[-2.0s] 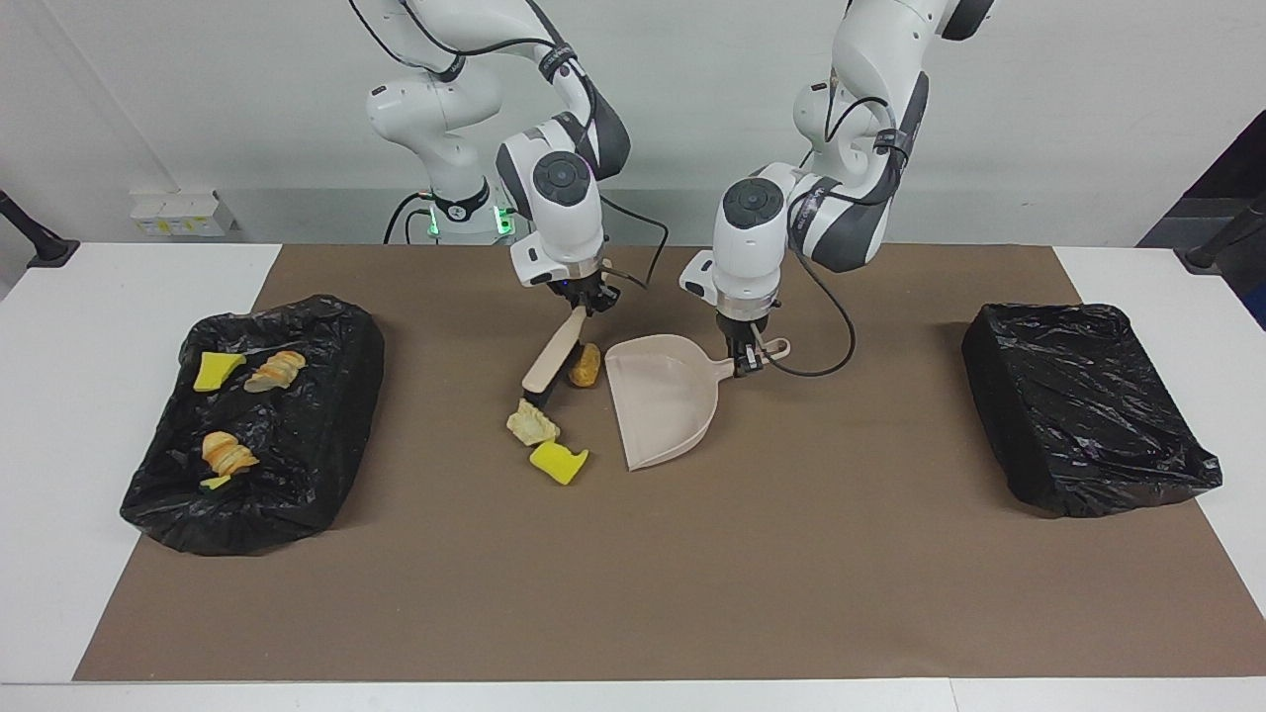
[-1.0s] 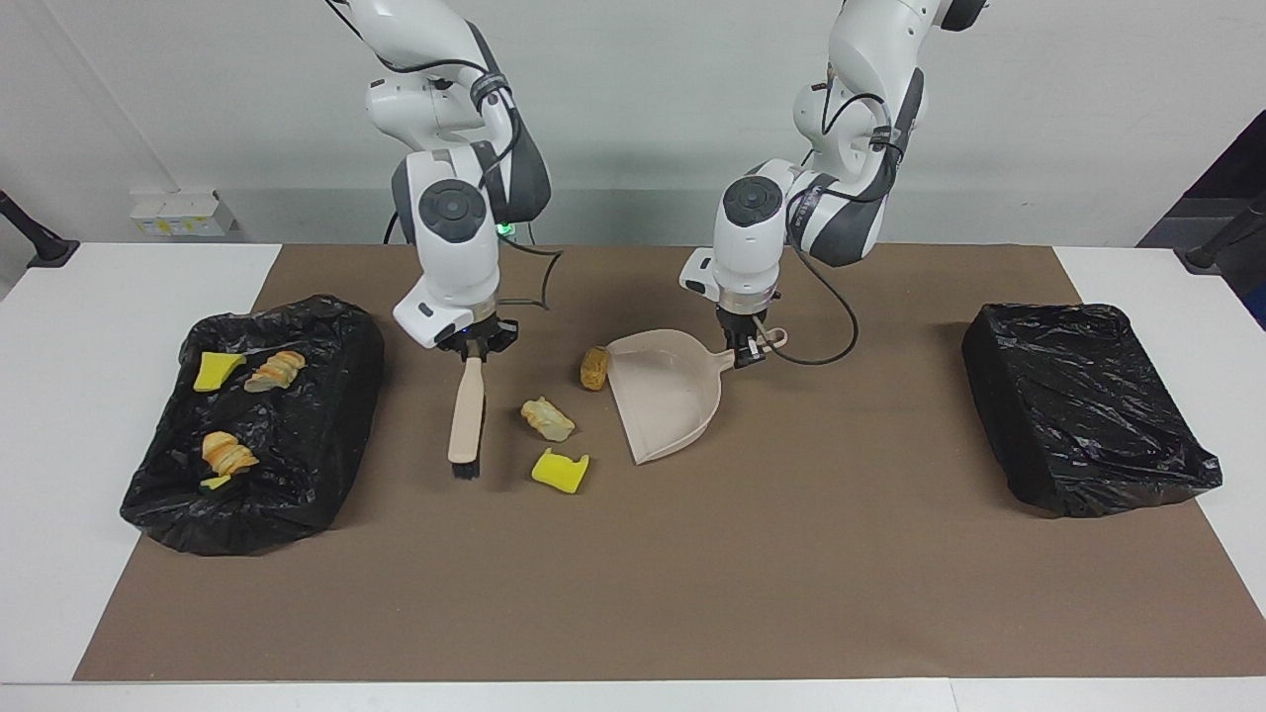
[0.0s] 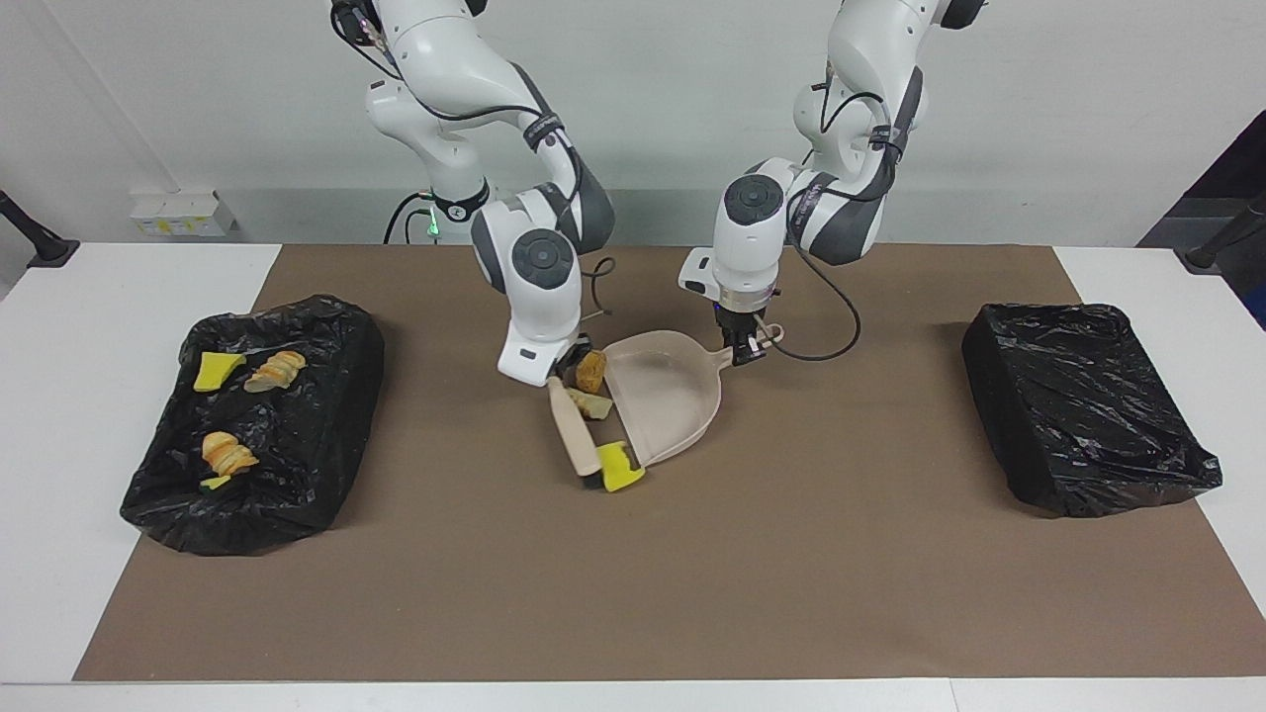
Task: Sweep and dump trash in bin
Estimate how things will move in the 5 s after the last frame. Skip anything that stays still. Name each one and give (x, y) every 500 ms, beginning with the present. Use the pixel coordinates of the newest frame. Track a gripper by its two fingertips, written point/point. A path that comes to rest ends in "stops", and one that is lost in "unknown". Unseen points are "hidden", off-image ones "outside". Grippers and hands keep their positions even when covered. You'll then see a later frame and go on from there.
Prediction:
beige hand brush: (574, 427) (630, 391) (555, 389) (526, 385) (565, 376) (601, 367) (590, 361) (585, 356) (593, 350) (653, 312) (672, 310)
beige dustpan: (667, 390) (669, 392) (669, 394) (669, 397) (669, 398) (675, 403) (686, 416) (722, 426) (814, 439) (974, 417) (1092, 388)
yellow sponge piece: (619, 467) (666, 447) (677, 446) (683, 446) (684, 447) (695, 452) (715, 463) (757, 471) (857, 480) (1016, 443) (1134, 410)
pale bread chunk: (588, 403) (620, 380) (625, 381) (629, 383) (645, 382) (669, 382) (682, 388) (713, 398) (790, 409) (932, 395) (1047, 362)
golden brown bread roll: (589, 370) (578, 366) (563, 393) (562, 404) (599, 401) (648, 402) (670, 412) (708, 424) (798, 443) (953, 427) (1068, 394)
robot's left gripper: (730, 352)/(737, 365) (731, 353)/(740, 366) (732, 354)/(740, 367) (730, 354)/(739, 367) (730, 355)/(739, 368) (732, 356)/(741, 369) (733, 358)/(745, 369) (795, 368)/(812, 376) (891, 349)/(912, 354) (1009, 325)/(1031, 328) (1123, 286)/(1145, 291)
robot's right gripper: (572, 369)/(585, 363) (597, 340)/(610, 333) (534, 331)/(548, 325) (484, 331)/(498, 328) (554, 332)/(567, 329) (603, 322)/(616, 318) (558, 313)/(571, 309) (559, 309)/(573, 305) (605, 281)/(619, 279) (655, 270)/(668, 270) (656, 277)/(675, 276)

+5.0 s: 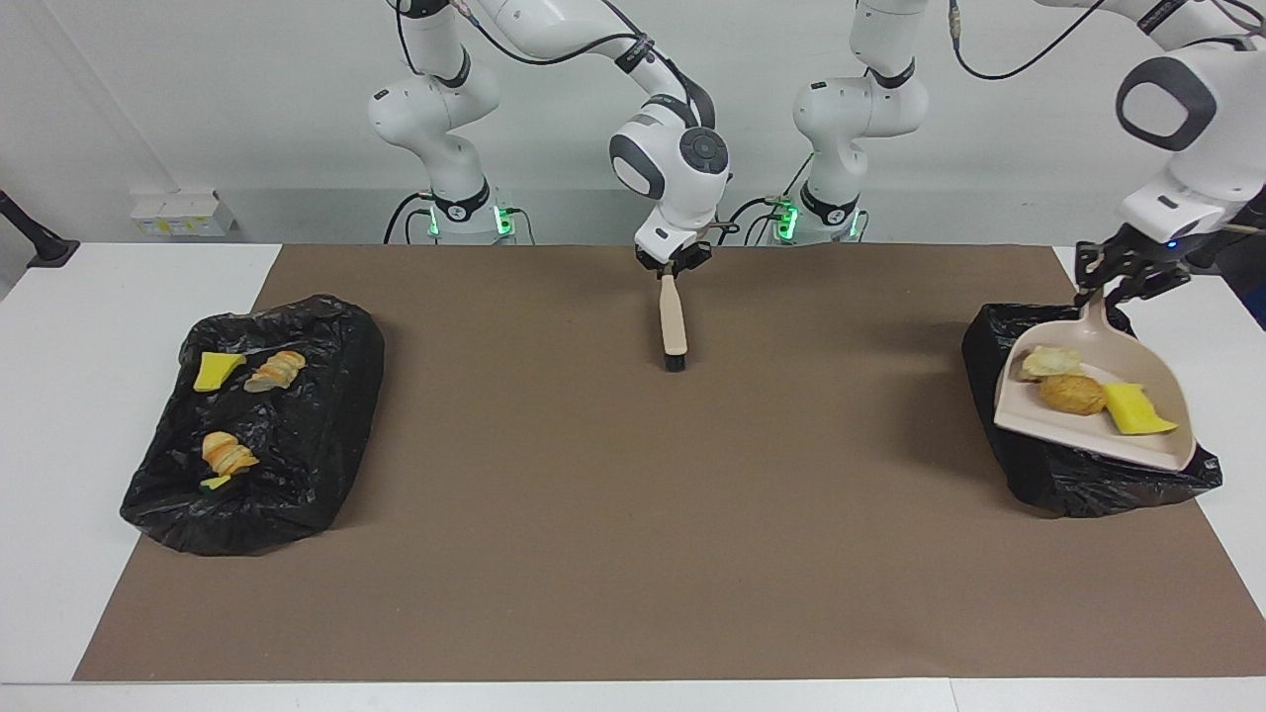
beige dustpan: (1094, 388) (1142, 335) (1128, 322) (1151, 311) (1159, 311) (1125, 319) (976, 382) (852, 410) (718, 435) (664, 443) (653, 435)
yellow sponge piece: (1135, 409) (1180, 360) (1147, 354) (1133, 345) (1094, 376) (1102, 368) stops
pale bread chunk: (1048, 362) (1107, 318) (1066, 315) (1044, 336) (1042, 342) (1042, 342) hidden (1042, 342) stops
golden brown bread roll: (1070, 394) (1105, 350) (1066, 344) (1039, 381) (1036, 384) (1036, 384) hidden (1036, 384) stops
robot's left gripper: (1124, 285)/(1146, 291) (1183, 253)/(1206, 259) (1190, 234)/(1213, 243) (1225, 220)/(1247, 232) (1231, 217)/(1252, 230) (1139, 254)/(1163, 264) (1001, 291)/(1024, 297) (808, 333)/(829, 335) (671, 367)/(690, 368) (646, 369)/(664, 370) (642, 370)/(663, 372)
robot's right gripper: (655, 276)/(675, 276) (644, 259)/(692, 259) (586, 241)/(643, 237) (495, 249)/(561, 243) (397, 265)/(468, 263) (285, 257)/(359, 262) (281, 243)/(354, 248) (298, 231)/(369, 234) stops

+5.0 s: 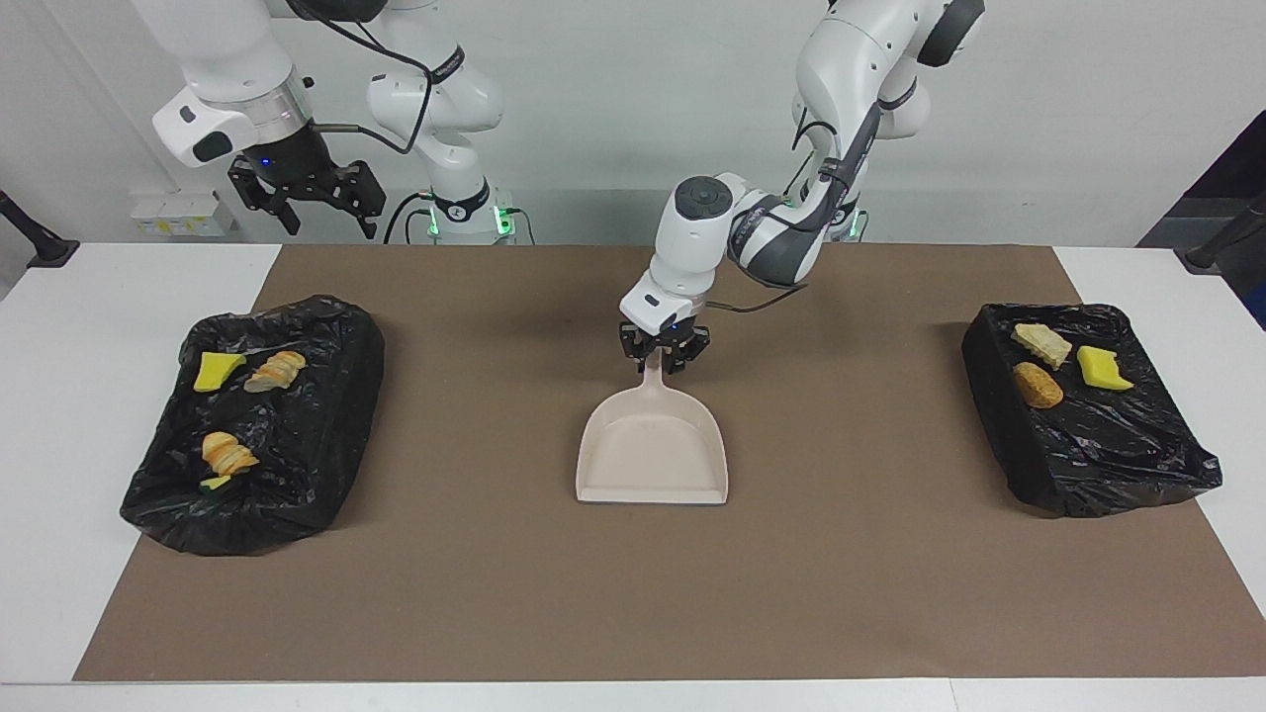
robot's left gripper: (642, 371)/(663, 372) (679, 402)/(732, 398) (803, 402)/(860, 390) (907, 343)/(969, 334) (946, 266)/(1014, 257) (946, 242)/(1013, 235) (949, 242)/(1016, 235) (953, 242)/(1019, 235) (952, 242)/(1019, 235) (955, 236)/(1024, 233) (966, 232)/(1035, 229)

